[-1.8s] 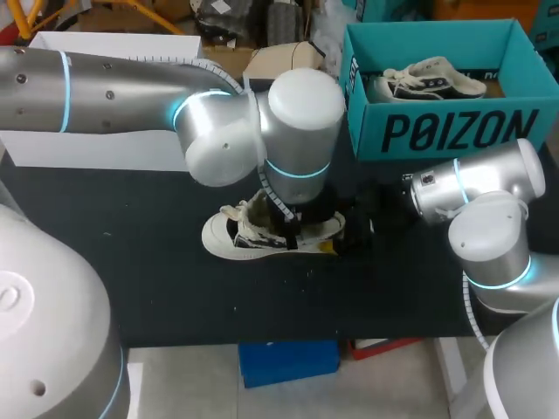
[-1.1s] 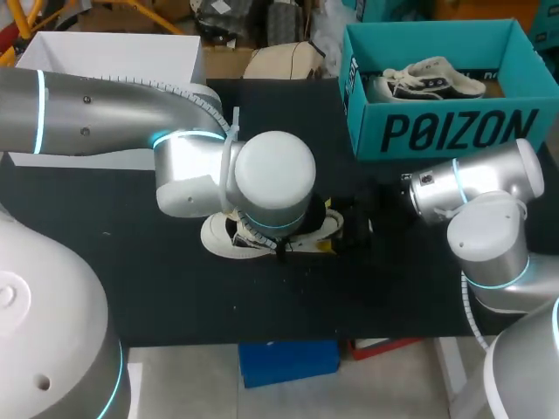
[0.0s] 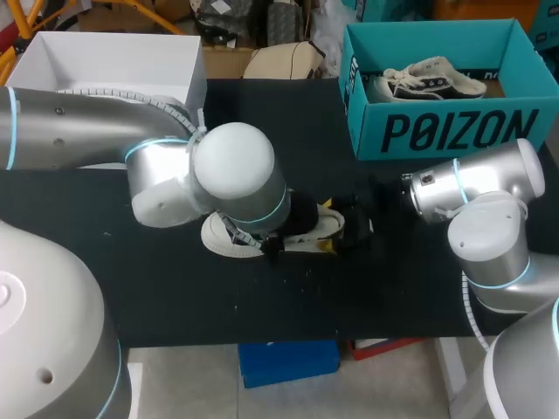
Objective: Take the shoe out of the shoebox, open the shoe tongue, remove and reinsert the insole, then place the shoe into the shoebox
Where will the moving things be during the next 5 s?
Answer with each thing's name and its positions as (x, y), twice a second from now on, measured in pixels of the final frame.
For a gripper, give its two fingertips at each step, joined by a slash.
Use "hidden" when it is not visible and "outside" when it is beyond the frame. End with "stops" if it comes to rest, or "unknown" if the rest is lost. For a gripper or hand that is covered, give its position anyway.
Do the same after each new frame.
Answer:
blue and white insole: (281, 231) (283, 229) (288, 226) (289, 229) (289, 229) (289, 229) (289, 229) (293, 228) (307, 215) (318, 187) (311, 162)
robot's left gripper: (281, 238)/(282, 238) (282, 229)/(282, 229) (291, 223)/(291, 229) (300, 218)/(298, 234) (314, 218)/(310, 234) (331, 217)/(328, 233) (334, 219)/(331, 233) (335, 221)/(334, 225) (340, 214)/(339, 218) (360, 151)/(360, 155) (335, 131)/(335, 135)

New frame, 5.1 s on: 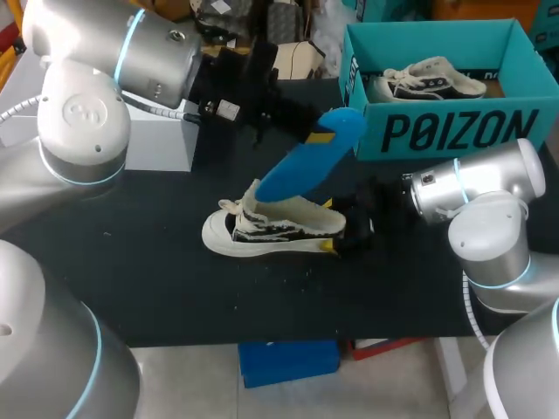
blue and white insole: (310, 159) (319, 147) (333, 132) (344, 107) (354, 85) (360, 76) stops
robot's left gripper: (334, 132)/(334, 135) (336, 108)/(335, 111) (338, 89)/(337, 91) (340, 51)/(339, 53) (345, 19)/(344, 22) (349, 14)/(348, 16) stops
robot's right gripper: (317, 245)/(318, 217) (317, 245)/(318, 217) (317, 245)/(318, 217) (317, 245)/(318, 217) (317, 245)/(318, 217) (319, 249)/(319, 218) (333, 250)/(329, 215) (327, 246)/(324, 211) (318, 241)/(314, 205) (309, 244)/(305, 209) (306, 247)/(303, 212)

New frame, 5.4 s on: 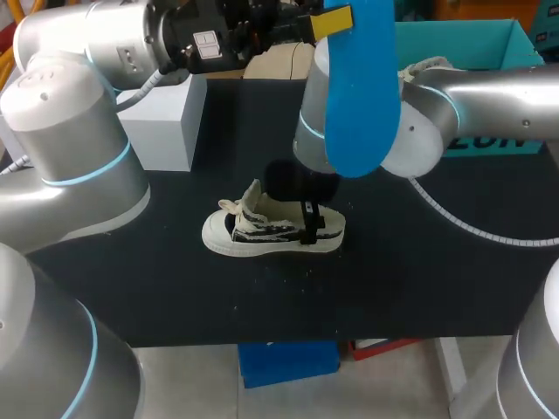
robot's right gripper: (300, 245)/(295, 210) (307, 244)/(303, 208) (314, 248)/(312, 212) (320, 251)/(318, 216) (321, 252)/(319, 218) (330, 235)/(326, 201) (313, 222)/(308, 188) (290, 225)/(285, 191) (282, 221)/(277, 196) (281, 215)/(280, 211) (280, 213)/(280, 212)

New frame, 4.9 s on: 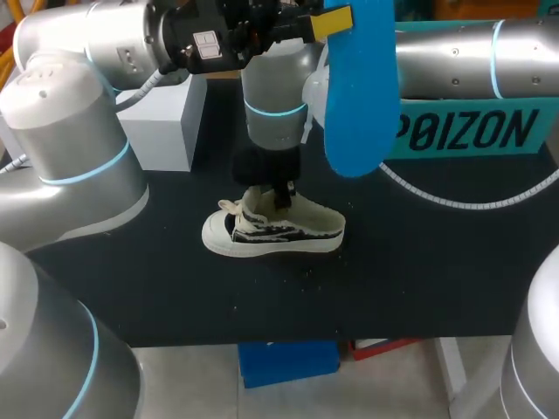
black and white canvas shoe: (273, 225) (288, 187) (314, 153) (312, 164) (306, 184) (306, 192) (306, 200) (306, 207) stops
robot's right gripper: (280, 213)/(280, 212) (297, 168)/(297, 168) (329, 140)/(329, 139) (328, 154)/(329, 154) (323, 179)/(323, 179) (318, 199)/(318, 199) (310, 197)/(327, 197) (298, 155)/(342, 165) (313, 131)/(354, 142) (325, 126)/(357, 147) (339, 123)/(359, 155)

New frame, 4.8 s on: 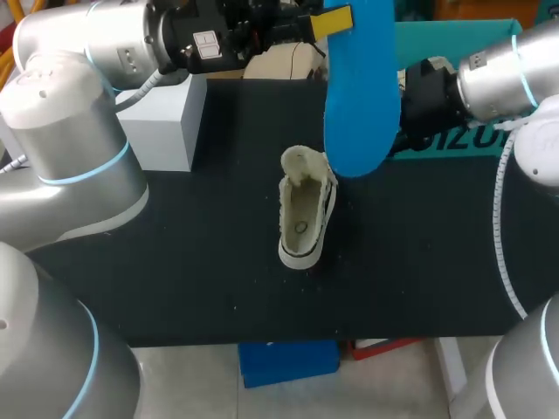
blue and white insole: (361, 75) (361, 75) (361, 75) (349, 93) (338, 111) (337, 119) (337, 136) (331, 174) (326, 199) (325, 205) (320, 210)
robot's left gripper: (351, 12)/(349, 15) (351, 12)/(349, 15) (351, 12)/(349, 15) (355, 31)/(354, 35) (344, 96)/(343, 101) (347, 96)/(346, 101) (357, 138)/(355, 144) (340, 204)/(338, 208) (331, 222)/(329, 226) (331, 232)/(329, 236) (317, 257)/(316, 259)
robot's right gripper: (335, 122)/(360, 151) (339, 121)/(353, 156) (352, 117)/(355, 152) stops

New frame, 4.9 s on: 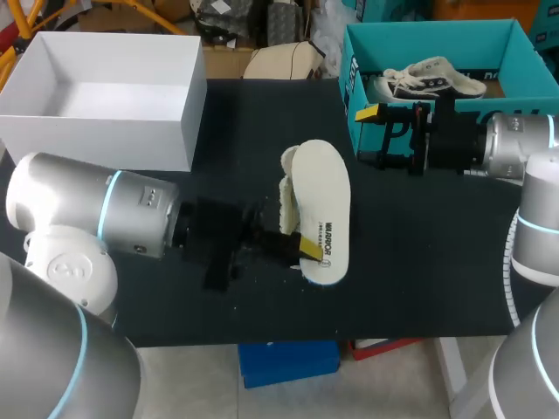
blue and white insole: (322, 210) (311, 208) (309, 187) (312, 171) stops
robot's left gripper: (321, 255)/(320, 257) (309, 255)/(308, 256) (309, 229)/(308, 231) (311, 209)/(310, 210) stops
robot's right gripper: (355, 118)/(356, 153) (355, 118)/(356, 153) (355, 118)/(356, 153) (355, 118)/(356, 153) (355, 118)/(356, 153) (356, 135)/(355, 166) (339, 143)/(344, 169) (325, 155)/(329, 177) (317, 154)/(321, 172) (312, 154)/(315, 166) (312, 160)/(312, 162)

